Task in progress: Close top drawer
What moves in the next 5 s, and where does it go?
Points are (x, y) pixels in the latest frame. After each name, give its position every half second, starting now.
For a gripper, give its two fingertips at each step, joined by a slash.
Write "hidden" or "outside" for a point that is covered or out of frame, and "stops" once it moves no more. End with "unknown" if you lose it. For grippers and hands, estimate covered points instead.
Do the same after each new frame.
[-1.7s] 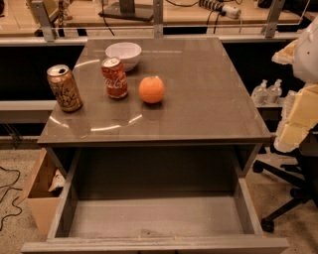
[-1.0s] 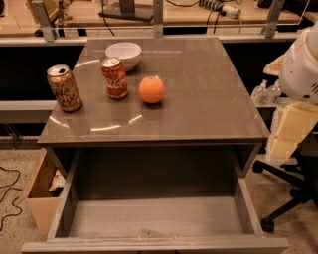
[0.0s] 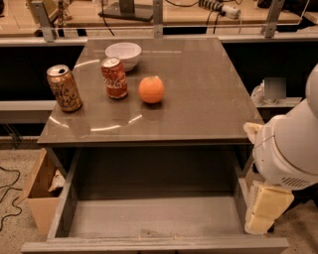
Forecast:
grey top drawer: (156, 203) (156, 203) (156, 203) (156, 203) (156, 203) (156, 203) (156, 203) (156, 205) (156, 209) (156, 203) (156, 195)

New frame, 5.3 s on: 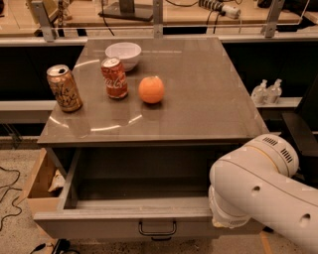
grey top drawer: (156, 189) (156, 185) (156, 181) (156, 178) (156, 177) (156, 177) (156, 177) (156, 177) (156, 174) (156, 171) (156, 167)
robot gripper: (218, 223)/(229, 226) (220, 212)/(231, 215) (223, 201)/(234, 204) (228, 187)/(240, 189) (241, 186)/(253, 189) (248, 201)/(259, 204) (238, 227)/(249, 230) (220, 230)/(231, 234) (214, 224)/(224, 228) (212, 217)/(223, 220) (212, 206)/(223, 209)

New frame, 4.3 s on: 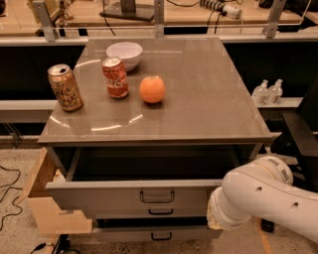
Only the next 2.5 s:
grey top drawer: (156, 172) (156, 168) (156, 165) stops
robot gripper: (212, 220)/(223, 224) (212, 209)/(223, 213) (213, 198)/(223, 201) (215, 191)/(225, 194) (224, 194)/(234, 197) (221, 192)/(231, 195)

